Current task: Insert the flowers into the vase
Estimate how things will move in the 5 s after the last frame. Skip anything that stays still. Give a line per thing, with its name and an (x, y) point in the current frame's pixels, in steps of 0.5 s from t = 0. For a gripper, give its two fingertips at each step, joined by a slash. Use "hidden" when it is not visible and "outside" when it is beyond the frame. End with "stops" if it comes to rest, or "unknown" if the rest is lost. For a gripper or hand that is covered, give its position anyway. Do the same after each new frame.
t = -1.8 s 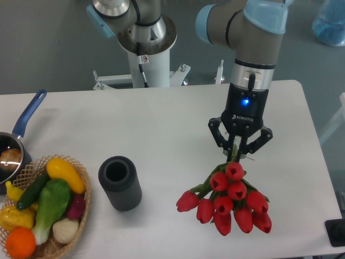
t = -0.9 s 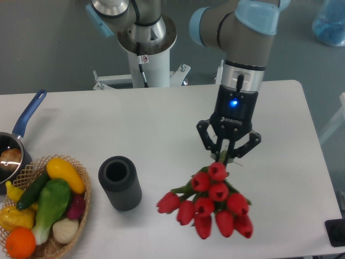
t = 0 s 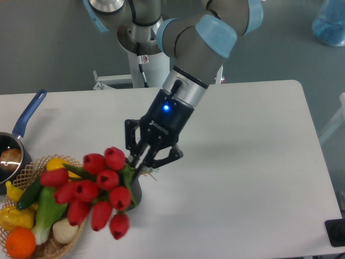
red tulip bouquet: (93, 189) (73, 176) (56, 163) (57, 154) (62, 154) (64, 162) (67, 166) (70, 170) (74, 171) (80, 165) (84, 162)
gripper: (133, 177)/(127, 173) (108, 170)/(104, 166) (96, 162)/(92, 157) (94, 159)/(90, 154) (96, 159)/(92, 154) (97, 165)/(93, 160) (99, 167)/(95, 162) (100, 170)/(97, 166) (104, 173)/(100, 168) (108, 169)/(105, 165) (109, 170)/(106, 166)

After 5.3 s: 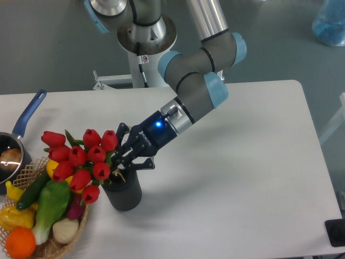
red tulip bouquet: (85, 163) (87, 162) (89, 162) (90, 163) (90, 163) (90, 163) (89, 164) (84, 168) (85, 173) (87, 168) (95, 157)
gripper: (109, 171)/(106, 166) (110, 171)/(107, 166) (112, 171)/(109, 167) (112, 171)/(109, 167) (111, 171)/(108, 166) (112, 172)/(109, 167) (113, 173)/(109, 166) (115, 173)/(110, 165) (115, 174)/(109, 164) (116, 175)/(108, 162) (139, 177)/(125, 158)

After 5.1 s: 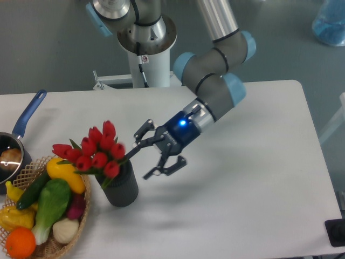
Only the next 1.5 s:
gripper: (149, 178)/(130, 154) (202, 158)/(172, 136) (256, 137)/(221, 128) (274, 74)/(239, 72)

